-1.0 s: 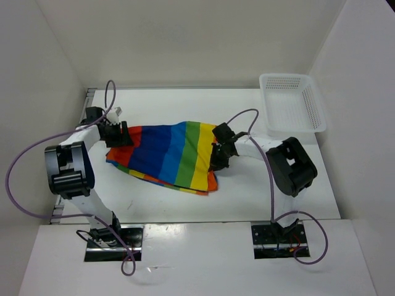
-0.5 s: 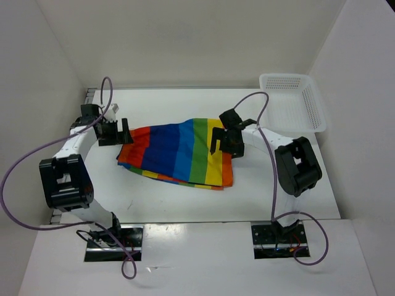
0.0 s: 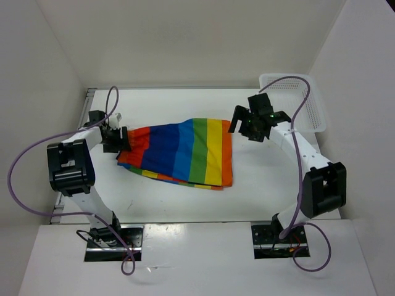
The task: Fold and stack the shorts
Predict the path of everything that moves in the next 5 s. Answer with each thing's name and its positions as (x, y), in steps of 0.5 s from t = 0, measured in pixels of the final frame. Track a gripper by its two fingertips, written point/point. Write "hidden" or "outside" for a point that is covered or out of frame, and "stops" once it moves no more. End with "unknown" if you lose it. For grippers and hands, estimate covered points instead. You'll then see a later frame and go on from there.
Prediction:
rainbow striped shorts: (181, 153) (179, 152) (169, 148) (167, 145) (167, 144) (166, 144) (164, 141) (164, 140) (168, 140) stops
robot's left gripper: (118, 152)/(131, 150) (127, 150)/(127, 150) (115, 130)/(115, 130) (119, 127)/(119, 127) (120, 126)/(120, 126) (121, 127)/(121, 127) (122, 124)/(122, 124) (123, 118)/(123, 118) (128, 117)/(128, 117) (134, 113)/(134, 113) (135, 113)/(135, 113)
robot's right gripper: (229, 132)/(248, 138) (229, 135)/(248, 142) (228, 153)/(228, 153) (215, 155)/(215, 155) (206, 137)/(206, 137) (154, 151)/(154, 151) (154, 146)/(154, 146) (171, 127)/(171, 127) (202, 137)/(202, 137) (205, 147)/(205, 147) (217, 148)/(218, 149)

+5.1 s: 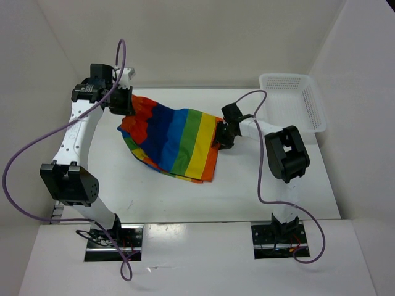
rainbow striped shorts: (171, 139) (172, 137) (178, 142) (185, 147) (187, 146) (187, 146) (188, 145) stops
robot's left gripper: (135, 113)/(135, 113) (139, 110)/(139, 110) (162, 116)/(162, 116) (187, 126)/(188, 127) (186, 112)/(193, 117) (181, 128)/(181, 128) (176, 156)/(176, 156) (174, 157)/(174, 157) (177, 137)/(177, 137) (176, 143)/(176, 143) (149, 117)/(163, 123)
robot's right gripper: (212, 146)/(219, 148) (212, 147)/(216, 148) (211, 147)/(214, 148) (211, 147)/(214, 148) (211, 147)/(214, 148) (228, 140)/(230, 141) (202, 141)/(202, 141) (207, 142)/(207, 142) (200, 157)/(200, 157) (198, 156)/(207, 157) (237, 98)/(257, 105)

